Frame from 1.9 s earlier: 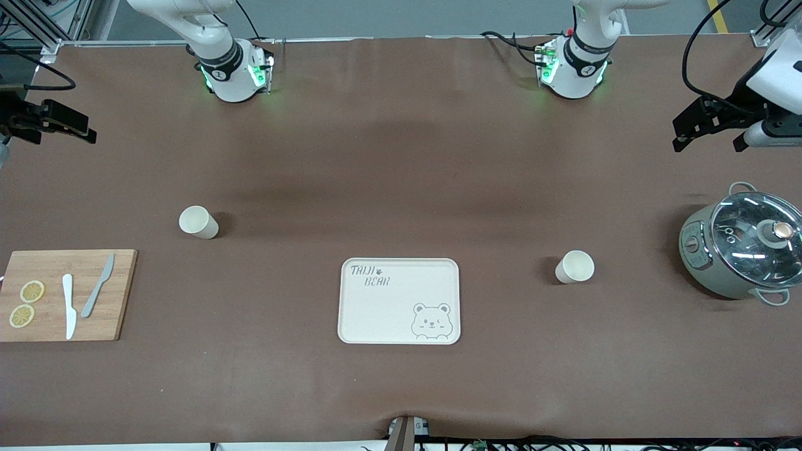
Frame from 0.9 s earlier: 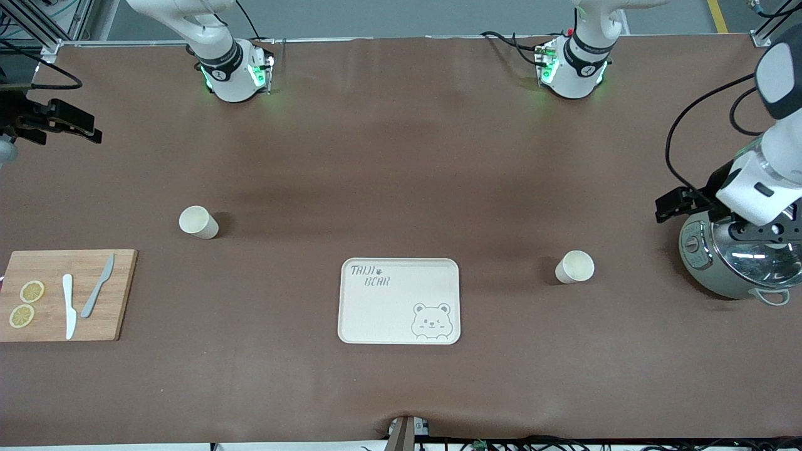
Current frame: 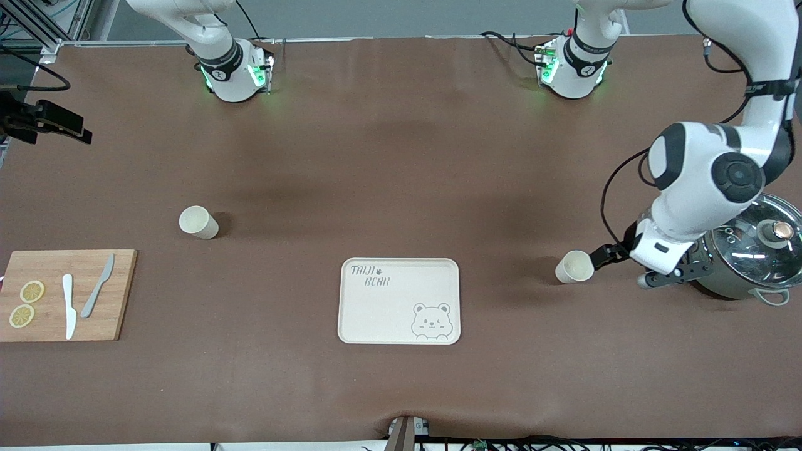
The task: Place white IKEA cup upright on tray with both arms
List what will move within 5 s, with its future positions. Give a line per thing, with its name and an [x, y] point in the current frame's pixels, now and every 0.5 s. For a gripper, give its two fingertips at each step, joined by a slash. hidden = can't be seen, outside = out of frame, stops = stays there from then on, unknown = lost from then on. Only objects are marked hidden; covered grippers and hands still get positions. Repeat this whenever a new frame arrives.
white cup: [198, 222] [198, 222] [198, 222] [198, 222] [198, 222] [198, 222] [198, 222] [199, 223] [233, 233] [274, 245] [305, 256]
white cup: [574, 267] [574, 267] [574, 267] [559, 264] [521, 269] [461, 281] [434, 288] stops
robot's left gripper: [596, 265]/[632, 256] [574, 267]/[602, 259] [577, 258]/[588, 255] [580, 258]/[581, 257] [537, 261]/[538, 260] [465, 276]/[466, 275] [440, 284]/[446, 279] [453, 306]/[477, 283] [540, 290]/[571, 263] [622, 262]/[660, 240] [704, 228]/[750, 216]
robot's right gripper: [38, 139]/[89, 139] [41, 141]/[92, 141] [62, 175]/[110, 175] [93, 207]/[137, 206] [131, 234]/[170, 234] [146, 228]/[181, 229] [153, 221]/[186, 222] [176, 224]/[186, 225] [196, 228]/[197, 228] [252, 236]/[253, 236] [329, 254]/[330, 255]

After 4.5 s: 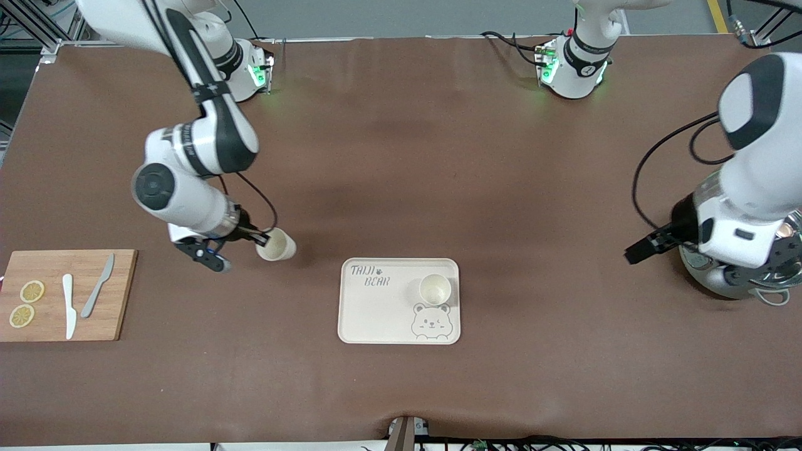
white cup: [276, 246] [307, 256] [337, 267] [352, 272] stops
robot's left gripper: [627, 260]/[665, 239] [705, 226]/[752, 215] [696, 192]/[746, 186] [690, 180]/[743, 176] [697, 184]/[751, 180] [697, 189]/[751, 185] [693, 194]/[745, 190] [689, 198]/[741, 195] [689, 199]/[740, 196] [689, 202]/[740, 198] [695, 202]/[746, 198]
robot's right gripper: [257, 237]/[258, 237] [331, 255]/[332, 256] [345, 259]/[345, 259] [344, 265]/[345, 266] [342, 266]/[345, 270] [329, 261]/[348, 286] [269, 237]/[297, 264] [178, 197]/[209, 223] [66, 157]/[105, 167] [64, 149]/[111, 154] [46, 146]/[98, 147]

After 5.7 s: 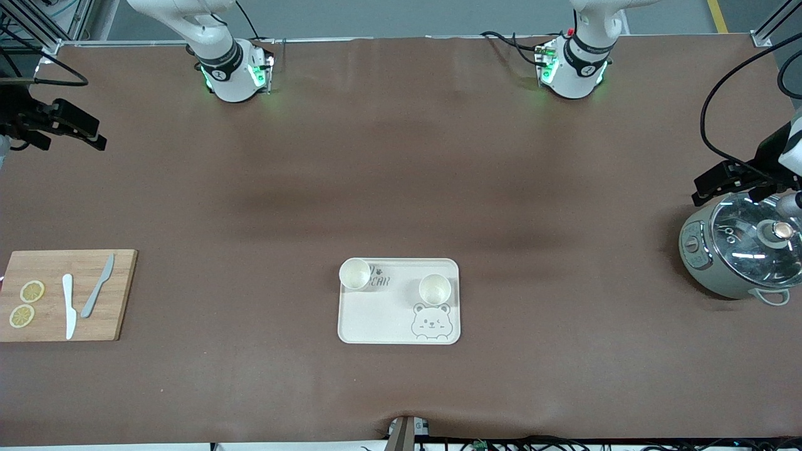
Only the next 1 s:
robot's left gripper: [697, 201]/[748, 197] [693, 192]/[745, 188] [681, 191]/[733, 189]

